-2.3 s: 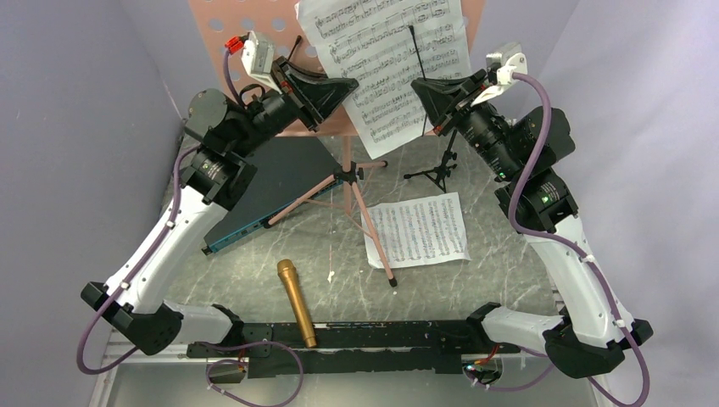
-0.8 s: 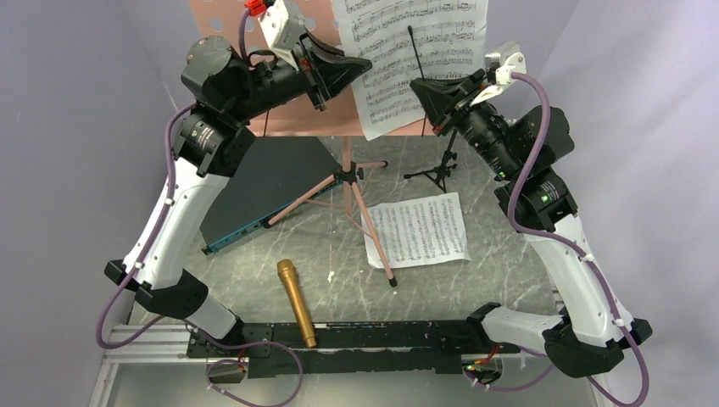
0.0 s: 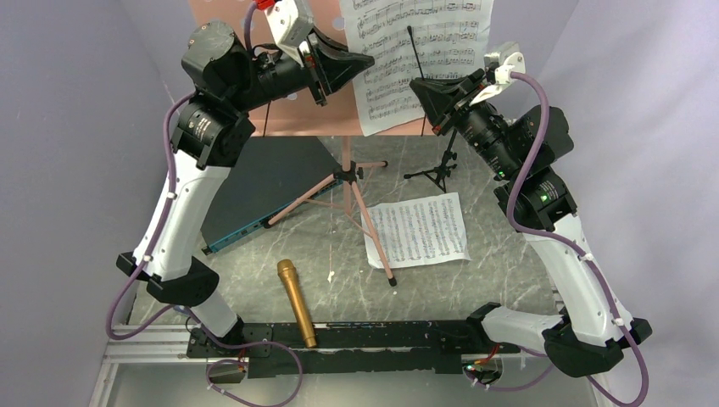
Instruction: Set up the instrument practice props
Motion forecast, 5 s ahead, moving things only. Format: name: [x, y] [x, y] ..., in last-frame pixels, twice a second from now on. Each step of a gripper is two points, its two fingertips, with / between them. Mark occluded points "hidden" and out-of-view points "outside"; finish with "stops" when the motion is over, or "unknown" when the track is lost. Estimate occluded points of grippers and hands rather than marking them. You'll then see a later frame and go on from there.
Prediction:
robot's left gripper: [374, 58]/[374, 58] [373, 60]/[373, 60] [372, 61]/[378, 73] [356, 71]/[368, 99] [348, 125]/[362, 155] [334, 187]/[350, 211] [331, 215]/[349, 230] [332, 218]/[349, 232] [328, 217]/[345, 232] stops
robot's right gripper: [412, 80]/[413, 79] [412, 80]/[413, 79] [411, 81]/[414, 79] [401, 98]/[423, 84] [406, 123]/[436, 104] [404, 170]/[432, 152] [395, 196]/[421, 181] [387, 225]/[412, 218] [421, 231]/[438, 245] [438, 239]/[453, 261] [439, 235]/[450, 258]

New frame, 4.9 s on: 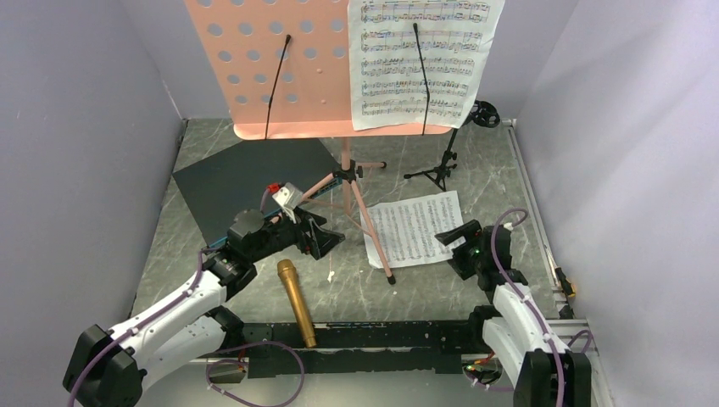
sheet music page: [415, 230] [408, 224] [400, 224] [399, 221] [400, 217] [428, 188] [411, 216] [409, 224] [397, 226] [376, 227] [361, 226]
robot's left gripper: [326, 220]/[344, 235] [326, 218]/[343, 235] [326, 219]/[344, 235] [327, 220]/[344, 236] [326, 219]/[343, 235] [325, 218]/[342, 235] [327, 218]/[344, 234] [333, 210]/[349, 229] [340, 202]/[350, 230] [349, 207]/[354, 231] [344, 219]/[344, 219]
robot's right gripper: [438, 236]/[450, 259] [440, 224]/[450, 242] [436, 217]/[443, 225] [429, 212]/[434, 219] [431, 199]/[431, 200] [445, 169]/[445, 169] [426, 195]/[426, 195] [424, 210]/[424, 210] [424, 208]/[424, 208] [401, 205]/[401, 205] [386, 203]/[386, 198]

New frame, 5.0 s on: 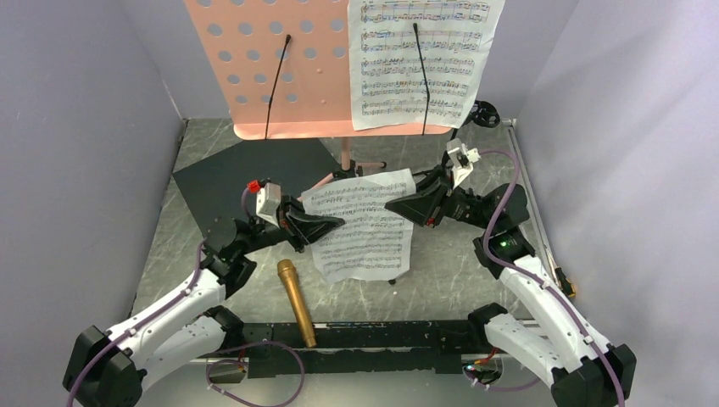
sheet music page: [361, 226] [356, 224] [356, 226] [356, 216] [360, 211] [368, 208] [369, 204] [366, 209] [351, 201] [330, 181] [339, 135]
robot's left gripper: [344, 219]/[344, 219] [339, 220]/[339, 220] [340, 219]/[340, 219] [337, 209]/[342, 227] [334, 199]/[348, 223] [310, 207]/[334, 218] [274, 206]/[302, 208] [253, 197]/[280, 194] [231, 181]/[262, 182] [230, 168]/[262, 179] [234, 142]/[263, 161]
robot's right gripper: [386, 203]/[386, 198] [378, 229]/[382, 211] [368, 233]/[368, 232] [367, 221]/[367, 221] [371, 219]/[371, 218] [375, 218]/[375, 217] [375, 209]/[375, 209] [372, 216]/[372, 216] [350, 230]/[350, 230] [339, 216]/[338, 216] [351, 151]/[351, 150]

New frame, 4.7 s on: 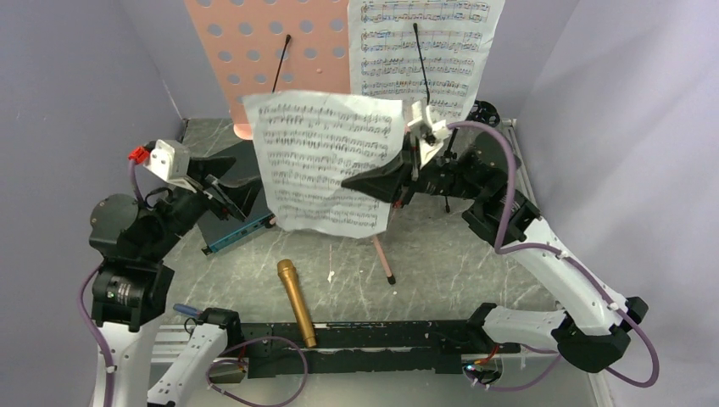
sheet music page: [325, 164] [353, 107] [361, 84] [367, 72] [368, 66] [368, 62] [368, 58] [370, 56] [375, 51] [373, 43] [362, 40]
robot's left gripper: [236, 156]/[265, 173] [237, 127]/[263, 147] [254, 104]/[274, 119] [259, 91]/[276, 103] [268, 83]/[279, 92] [272, 81]/[280, 88] [277, 83]/[280, 85] stops
robot's right gripper: [342, 180]/[342, 180] [359, 129]/[359, 129] [365, 104]/[365, 104] [370, 91]/[370, 90] [373, 86]/[373, 86] [368, 77]/[369, 77] [368, 76]/[368, 75] [372, 70]/[372, 70] [377, 65]/[377, 64] [377, 55]/[377, 55] [369, 48]/[370, 48]

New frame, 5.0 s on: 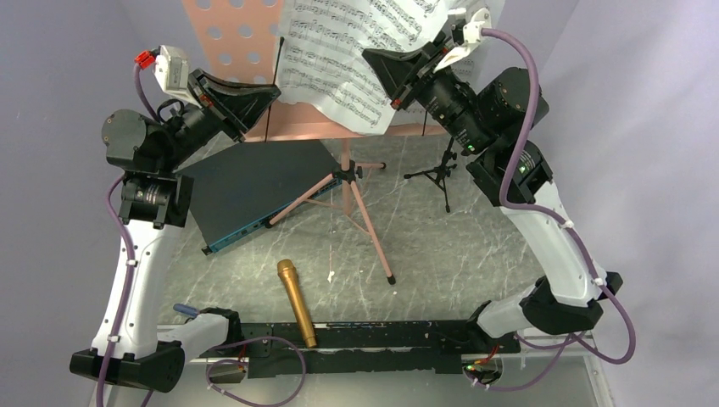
sheet music page: [361, 39] [328, 49] [300, 62] [301, 61] [299, 61] [292, 60] [284, 58] [278, 58] [275, 58] [272, 59] [269, 60]
robot's left gripper: [278, 88]/[278, 88] [277, 89]/[277, 89] [276, 88]/[278, 90] [266, 90]/[278, 103] [249, 105]/[264, 115] [225, 112]/[248, 119] [231, 113]/[255, 121] [241, 115]/[252, 119] [243, 117]/[243, 117] [247, 123]/[247, 123] [248, 121]/[248, 121]
robot's right gripper: [366, 48]/[367, 48] [338, 60]/[339, 60] [312, 73]/[312, 73] [310, 81]/[315, 76] [335, 87]/[337, 85] [333, 75]/[333, 75] [327, 68]/[327, 68] [320, 71]/[320, 71] [320, 70]/[320, 69] [315, 71]/[319, 66] [315, 72]/[315, 72]

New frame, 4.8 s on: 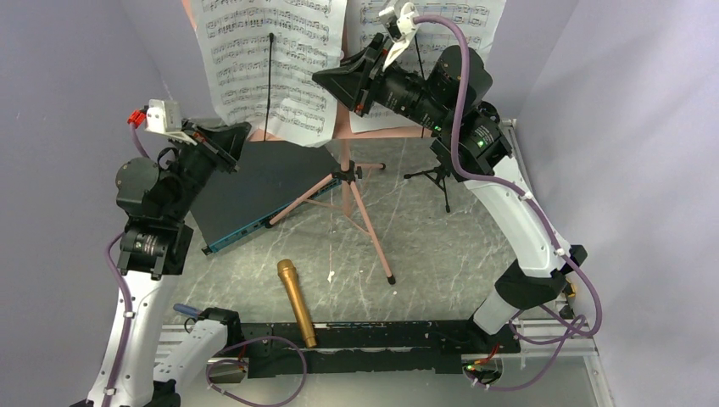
robot's left gripper: [247, 122]/[247, 122] [250, 122]/[250, 122] [250, 126]/[250, 126] [250, 127]/[250, 127] [250, 128]/[253, 128] [235, 131]/[257, 132] [227, 150]/[257, 150] [223, 189]/[252, 185] [238, 229]/[263, 217] [241, 232]/[266, 220] [245, 235]/[269, 222]
robot's right gripper: [314, 73]/[317, 70] [315, 72]/[315, 72] [312, 69]/[312, 69] [309, 66]/[309, 65] [308, 60]/[310, 58] [315, 74]/[329, 55] [327, 96]/[351, 59] [323, 142]/[343, 109] [336, 202]/[346, 167] [335, 219]/[347, 188] [344, 240]/[360, 217]

